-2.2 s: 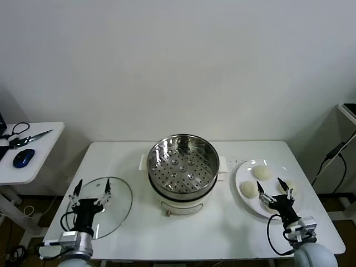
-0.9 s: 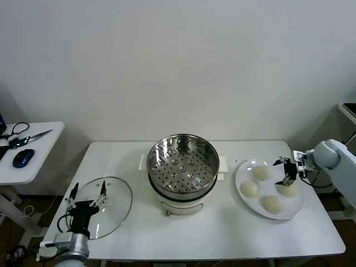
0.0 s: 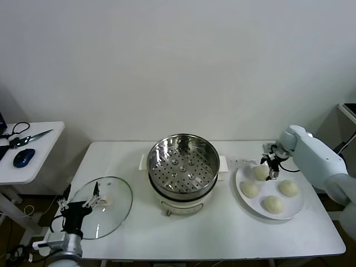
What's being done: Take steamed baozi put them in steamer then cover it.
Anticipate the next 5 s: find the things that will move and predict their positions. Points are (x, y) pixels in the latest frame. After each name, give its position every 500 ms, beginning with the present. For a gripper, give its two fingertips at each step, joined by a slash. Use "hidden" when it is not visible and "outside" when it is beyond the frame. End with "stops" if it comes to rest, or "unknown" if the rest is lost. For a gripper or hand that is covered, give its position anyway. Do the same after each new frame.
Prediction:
white baozi: (262, 172) (260, 172) (255, 158) (230, 141) (195, 130) (185, 150) (183, 156) stops
robot's left gripper: (70, 184)/(96, 181) (69, 184)/(96, 182) (68, 185)/(95, 182) (69, 187)/(96, 184) (69, 188)/(96, 185) (68, 189)/(95, 187) (68, 191)/(94, 188) (67, 190)/(93, 187) (70, 190)/(97, 187) stops
robot's right gripper: (262, 166)/(267, 182) (262, 168)/(266, 182) (254, 150)/(260, 164) (218, 121)/(230, 132) (183, 133)/(200, 137) (177, 153)/(194, 153) (175, 157)/(194, 157) (181, 143)/(201, 145) (227, 132)/(241, 149) (255, 162)/(262, 181) (255, 179)/(260, 197)

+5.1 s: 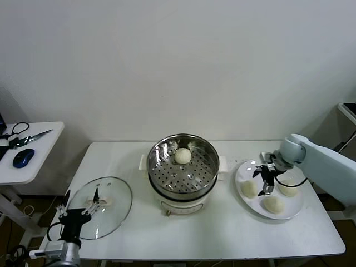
white baozi: (250, 189) (249, 189) (249, 187) (245, 154) (217, 129) (183, 140) (170, 162) (167, 169) stops
robot's right gripper: (254, 180)/(258, 198) (249, 183)/(253, 200) (251, 181)/(254, 196) (250, 146)/(253, 162) (210, 120)/(214, 137) (178, 137)/(182, 154) (169, 159)/(172, 175) (167, 160)/(171, 179) (192, 144)/(197, 163) (242, 160)/(248, 180) (271, 190)/(277, 211)

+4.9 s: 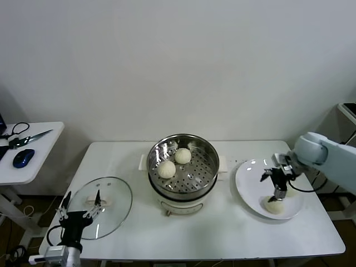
white baozi: (273, 204) (272, 202) (272, 200) (266, 189) (240, 151) (207, 157) (188, 179) (185, 184) (184, 187) stops
robot's left gripper: (70, 191)/(98, 189) (70, 194)/(98, 192) (70, 194)/(98, 193) (71, 195)/(99, 194) (71, 197)/(99, 195) (71, 199)/(99, 197) (70, 199)/(97, 197) (70, 200)/(98, 198) (71, 198)/(99, 196) (75, 194)/(103, 193) (73, 194)/(101, 193)
robot's right gripper: (266, 186)/(273, 207) (275, 195)/(281, 215) (272, 197)/(277, 214) (264, 181)/(272, 196) (230, 141)/(246, 152) (190, 158)/(209, 161) (178, 184)/(197, 183) (173, 188)/(196, 185) (183, 160)/(205, 164) (237, 148)/(252, 166) (275, 169)/(284, 188)

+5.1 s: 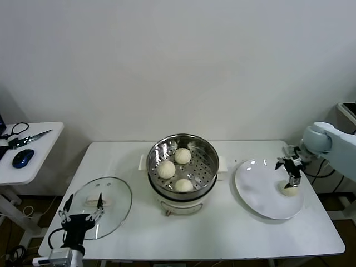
white baozi: (288, 188) (288, 188) (287, 187) (281, 181) (255, 151) (223, 135) (200, 147) (197, 160) (198, 164) (198, 166) (198, 167)
robot's left gripper: (72, 194)/(100, 192) (73, 194)/(101, 192) (73, 194)/(101, 193) (73, 195)/(101, 193) (78, 193)/(105, 193) (85, 192)/(111, 192) (83, 193)/(110, 193) (83, 193)/(109, 192) (83, 192)/(109, 192) (83, 191)/(109, 191) (81, 189)/(108, 189)
robot's right gripper: (280, 172)/(288, 191) (289, 179)/(296, 198) (286, 180)/(293, 197) (286, 181)/(291, 195) (265, 148)/(267, 162) (219, 127)/(220, 141) (196, 143)/(198, 158) (198, 157)/(202, 172) (198, 157)/(202, 175) (198, 143)/(201, 161) (207, 126)/(205, 146)

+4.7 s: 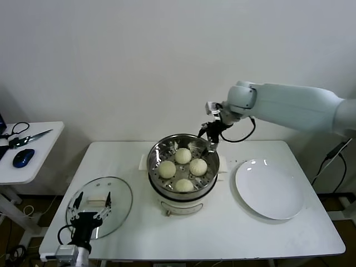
glass lid with white handle: (100, 208) (100, 208) (100, 208) (100, 208) (100, 208) (100, 208) (100, 206) (98, 204) (89, 200) (98, 183) (114, 160)
robot's left gripper: (83, 191)/(109, 191) (79, 187)/(106, 188) (78, 179)/(105, 186) (91, 181)/(103, 196) (101, 191)/(103, 207) (96, 183)/(97, 198) (97, 178)/(99, 192) (98, 179)/(100, 187) (93, 180)/(93, 181) (76, 162)/(76, 164) (99, 136)/(100, 138)
robot's right gripper: (201, 137)/(203, 156) (211, 122)/(206, 142) (234, 121)/(221, 136) (259, 132)/(241, 142) (276, 147)/(256, 154) (280, 153)/(260, 160) (282, 156)/(262, 163) stops

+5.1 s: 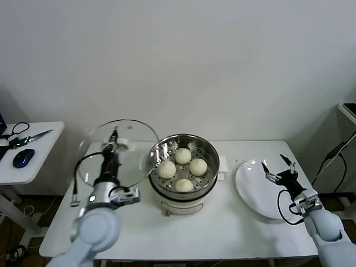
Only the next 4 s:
glass lid with white handle: (118, 154) (164, 155) (186, 159) (183, 163) stops
robot's left gripper: (113, 131)/(113, 132) (160, 131)/(160, 133) (182, 136)/(182, 137) (182, 139)/(183, 141) (183, 140)/(183, 141) (183, 141)/(183, 143) (180, 138)/(180, 146) (172, 139)/(176, 156) (133, 146)/(148, 161)

